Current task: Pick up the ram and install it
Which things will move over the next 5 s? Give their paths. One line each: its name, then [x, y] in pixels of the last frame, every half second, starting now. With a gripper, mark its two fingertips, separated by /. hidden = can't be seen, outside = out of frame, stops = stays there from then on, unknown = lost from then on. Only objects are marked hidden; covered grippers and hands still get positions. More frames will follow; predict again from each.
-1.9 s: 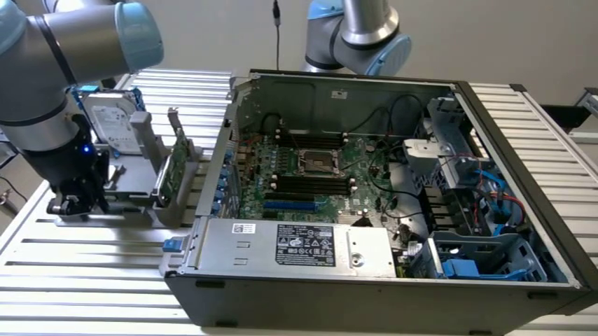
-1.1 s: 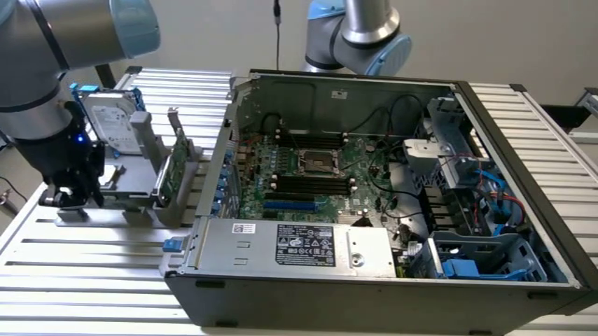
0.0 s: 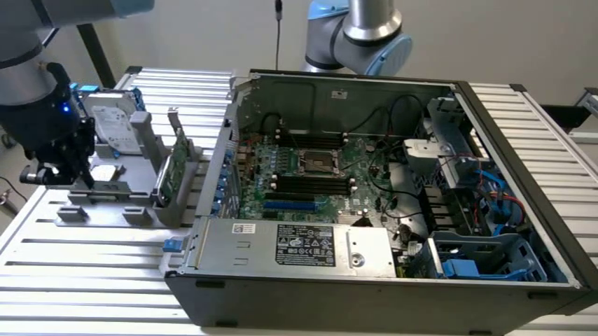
green RAM stick: [88, 186] [89, 174] [90, 164] [93, 154] [101, 144] [108, 134] [116, 124] [128, 119] [144, 117] [163, 116] [183, 115]
gripper: [87, 185]/[85, 187] [88, 175]/[86, 177] [91, 165]/[90, 167] [95, 154]/[94, 156] [101, 142]/[99, 144] [109, 129]/[107, 131] [121, 120]/[119, 122] [136, 116]/[135, 118] [153, 115]/[152, 116] [171, 114]/[170, 116] [190, 113]/[189, 115]

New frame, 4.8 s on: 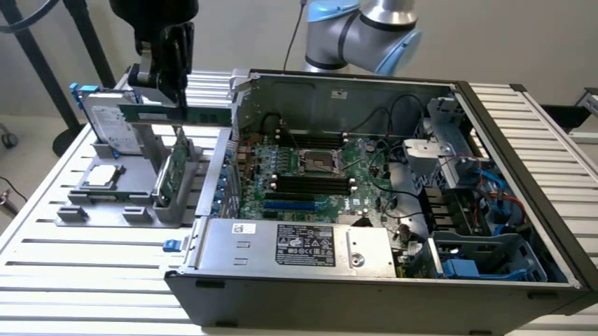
green RAM stick: [176, 116] [194, 115] [213, 115] [232, 116] [250, 116] [267, 116] [277, 112] [287, 109] [297, 106] [306, 106] [313, 108]
gripper: [182, 113]/[181, 115] [201, 113]/[200, 115] [219, 114]/[218, 116] [237, 114]/[237, 116] [255, 115]/[255, 117] [271, 115]/[270, 117] [280, 112]/[280, 114] [290, 108]/[290, 110] [299, 106]/[299, 108] [309, 106]/[309, 108] [316, 109]/[316, 111]

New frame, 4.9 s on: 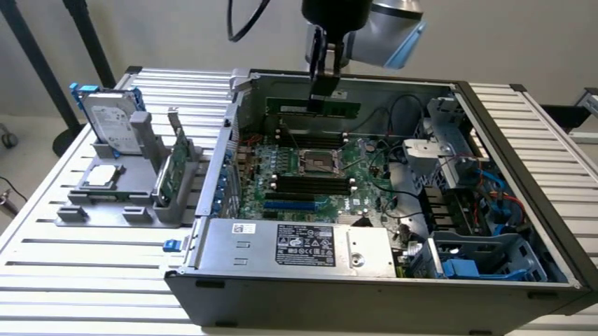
green RAM stick: [313, 107] [315, 111] [317, 115] [319, 119] [320, 122] [320, 126] [319, 130] stops
gripper: [315, 109]/[315, 110] [318, 113]/[318, 114] [319, 116]/[319, 118] [321, 119]/[321, 121] [322, 124]/[322, 125] [321, 128]/[321, 129] [321, 131]/[320, 133] stops

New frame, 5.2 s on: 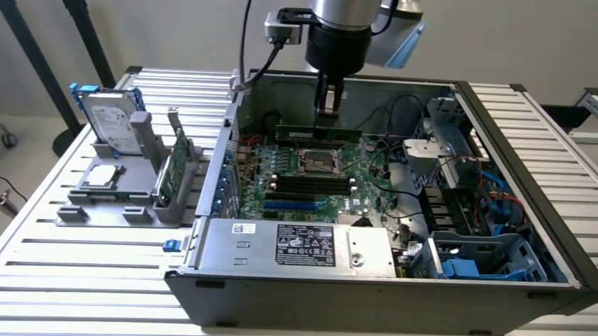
green RAM stick: [319, 134] [318, 139] [317, 144] [316, 149] [316, 154] [316, 158] [315, 162] [315, 167] [315, 171] stops
gripper: [320, 136]/[320, 137] [319, 140]/[319, 141] [319, 145]/[319, 146] [318, 151]/[318, 152] [318, 156]/[318, 157] [317, 160]/[317, 162] [317, 164]/[317, 166] [316, 168]/[316, 169] [316, 171]/[316, 173] [316, 175]/[316, 177] [316, 178]/[316, 180]

